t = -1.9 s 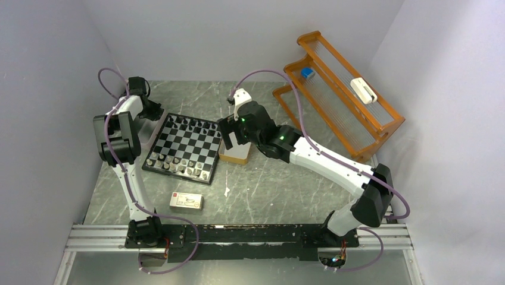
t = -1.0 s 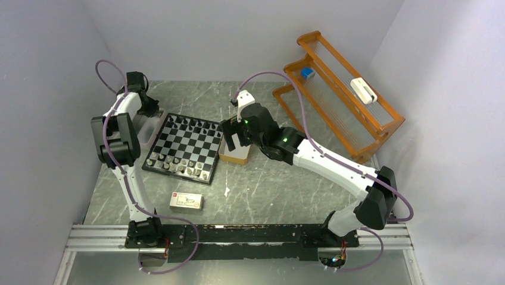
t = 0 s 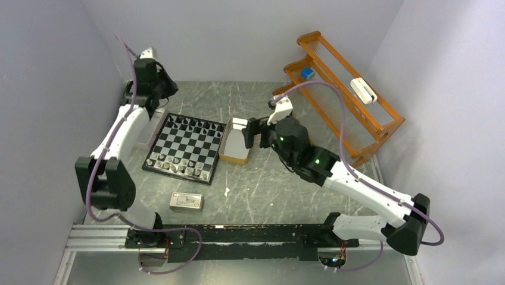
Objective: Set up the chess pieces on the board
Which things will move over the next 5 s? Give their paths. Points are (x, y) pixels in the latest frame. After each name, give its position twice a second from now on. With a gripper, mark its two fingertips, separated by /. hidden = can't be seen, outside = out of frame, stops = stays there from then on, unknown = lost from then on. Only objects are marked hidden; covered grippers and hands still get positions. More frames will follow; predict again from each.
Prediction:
robot's left gripper: (175, 85)/(175, 85) (203, 129)/(204, 129) (208, 147)/(208, 148) (207, 156)/(208, 156) (207, 159)/(208, 159) (211, 160)/(211, 160) (209, 159)/(209, 159) (213, 149)/(214, 149) (216, 154)/(216, 154) (219, 157)/(219, 157) (219, 164)/(219, 164)
robot's right gripper: (243, 129)/(267, 122) (270, 133)/(294, 125) (267, 145)/(289, 137) (271, 146)/(293, 138) (272, 149)/(293, 141) (278, 149)/(299, 141) (273, 153)/(293, 146) (234, 169)/(246, 161) (217, 169)/(225, 157) (216, 164)/(218, 160) (217, 170)/(218, 167)

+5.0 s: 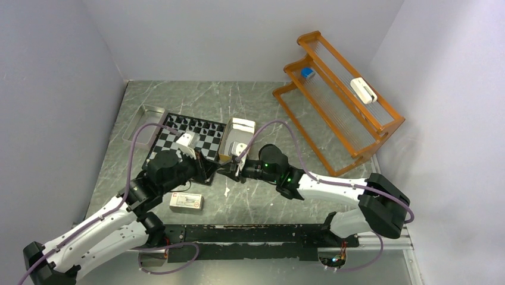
robot's left gripper: (219, 164)/(219, 164) (222, 168)/(223, 168) (224, 166)/(224, 167) (212, 157)/(212, 157) (209, 159)/(209, 159) (208, 162)/(208, 162) stops
robot's right gripper: (217, 170)/(218, 166) (220, 174)/(221, 170) (221, 179)/(224, 165) (238, 184)/(248, 158) (248, 185)/(259, 159) stops

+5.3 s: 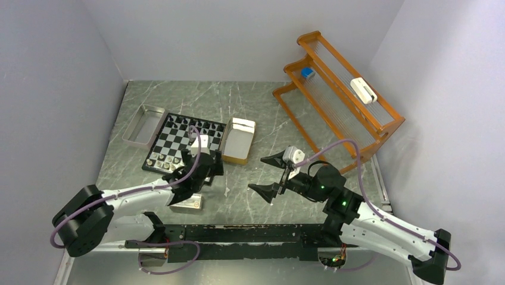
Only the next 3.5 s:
robot's left gripper: (199, 159)/(220, 160) (203, 143)/(225, 143) (204, 162)/(209, 161) (200, 169)/(200, 169) (201, 171)/(201, 171) (201, 170)/(202, 170) (192, 139)/(213, 137) (187, 143)/(205, 152)
robot's right gripper: (249, 184)/(260, 159) (248, 180)/(263, 162) (249, 181)/(264, 163) (251, 179)/(266, 162) (250, 180)/(266, 162) (250, 179)/(266, 162) (253, 177)/(270, 162) (282, 145)/(305, 144)

